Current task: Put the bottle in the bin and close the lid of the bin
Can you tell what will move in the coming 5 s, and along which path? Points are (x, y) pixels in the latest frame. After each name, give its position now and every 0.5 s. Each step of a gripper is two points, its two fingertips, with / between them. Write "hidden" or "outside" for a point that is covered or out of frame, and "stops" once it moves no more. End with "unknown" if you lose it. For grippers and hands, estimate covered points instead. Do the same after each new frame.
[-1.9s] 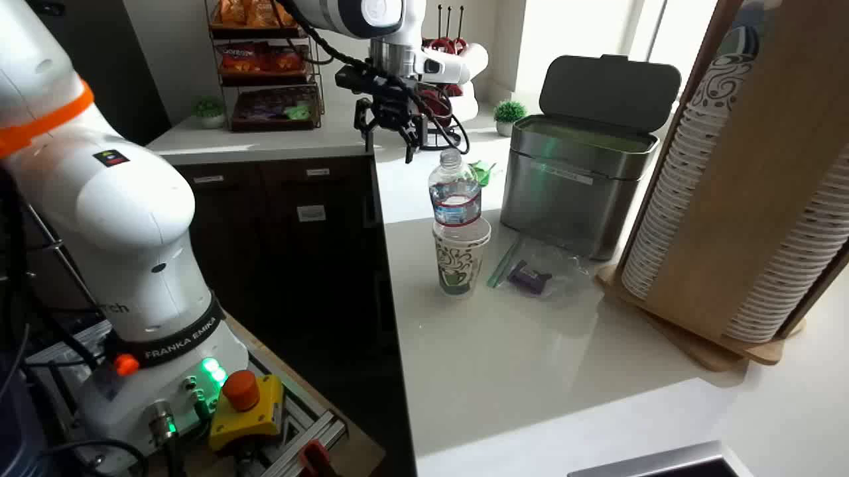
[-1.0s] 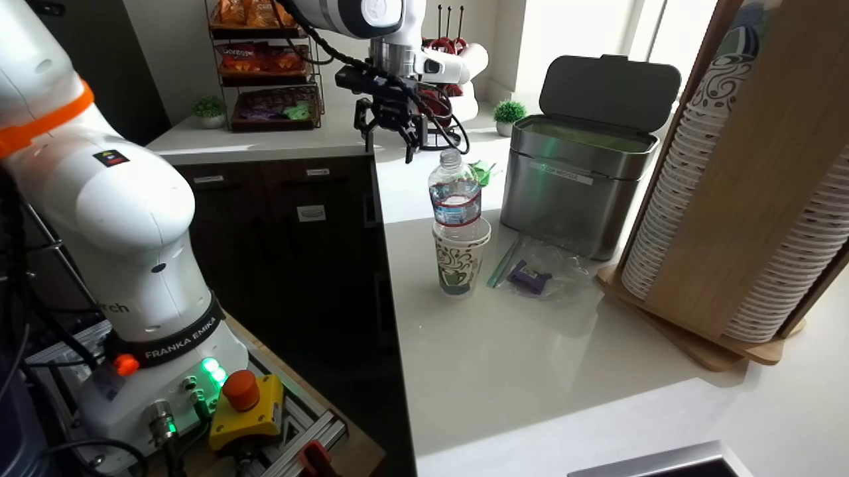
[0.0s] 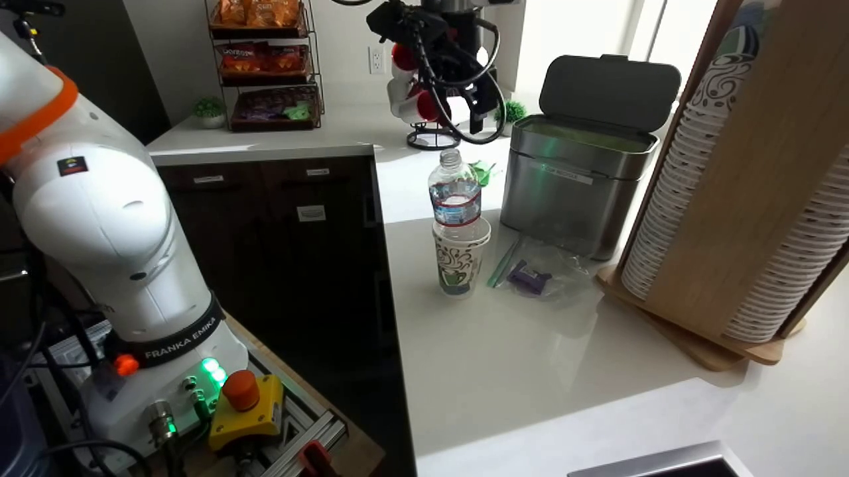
gripper: (476, 132)/(443, 113) (517, 126)/(489, 102) (518, 130)/(492, 105) (533, 188)/(515, 150) (541, 229)/(514, 190) (538, 258)/(496, 222) (534, 266)/(486, 233) (535, 267)/(486, 236) (527, 261)/(488, 237) (518, 249)/(484, 228) (504, 232)/(497, 228)

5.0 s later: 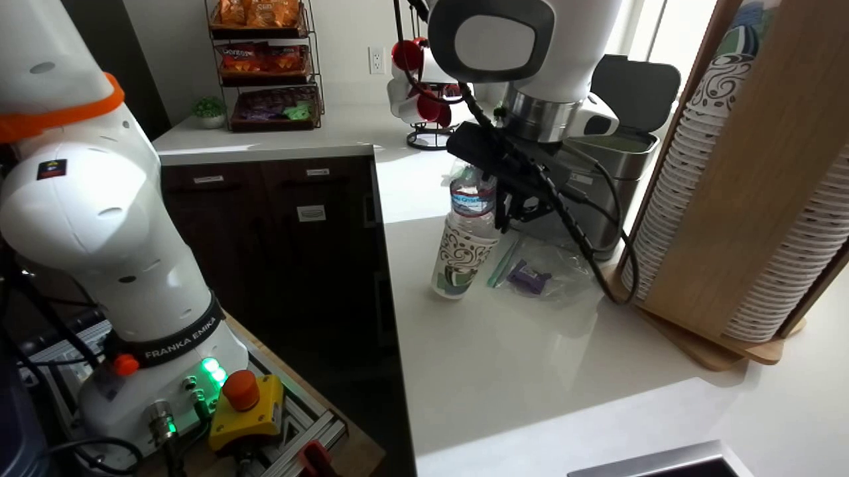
clear plastic water bottle: (470, 221) (471, 219) (472, 222) (465, 226) (454, 229) (453, 229) (453, 229) (452, 229) (451, 229) (450, 229) (454, 219)
gripper: (504, 232)/(497, 228) (502, 228)/(499, 227) (502, 229)/(496, 226) (520, 238)/(482, 225) (531, 222)/(475, 206) (528, 196)/(475, 172) (515, 143)/(458, 118) (504, 149)/(444, 127) (491, 173)/(432, 150) (464, 184)/(439, 173) (464, 179)/(445, 171)

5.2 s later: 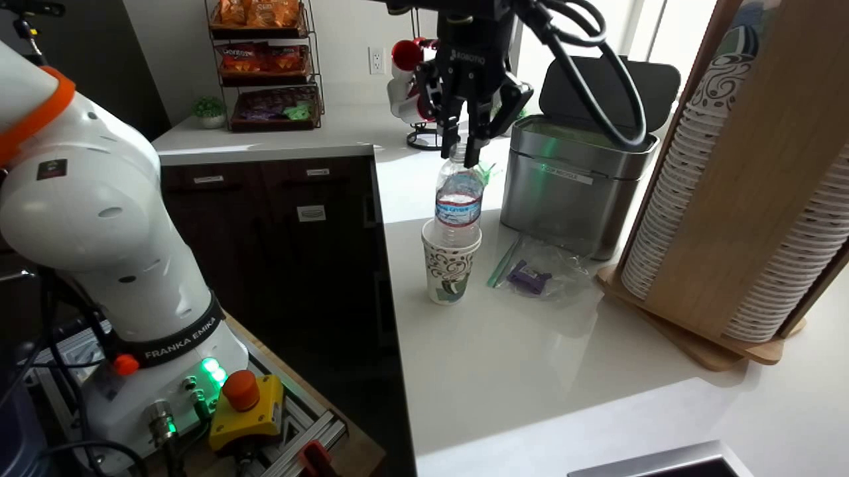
clear plastic water bottle: (456, 215) (484, 171) (517, 137) (551, 103) (572, 89) (582, 93) hidden hidden hidden hidden hidden
gripper: (470, 168)/(450, 160) (497, 120)/(474, 115) (514, 86)/(490, 82) (558, 49)/(535, 48) (581, 33)/(562, 32) (595, 42)/(576, 40) (623, 34)/(574, 31) (632, 33)/(584, 28) (648, 36)/(601, 33) (642, 54)/(597, 51) (634, 59)/(588, 56)

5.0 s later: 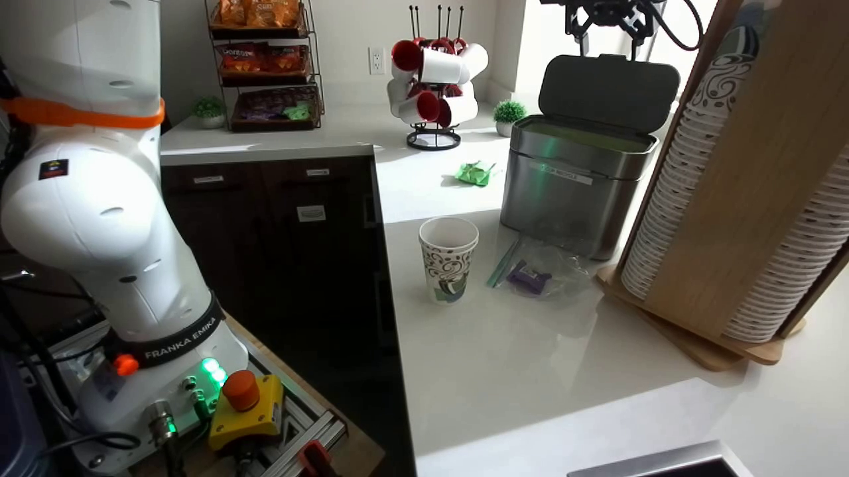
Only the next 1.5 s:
gray bin lid: (609, 93) (588, 117) (585, 131) (585, 131)
gripper: (634, 59)/(588, 56) (604, 81)/(557, 75) (599, 81)/(552, 74) (585, 76)/(534, 71)

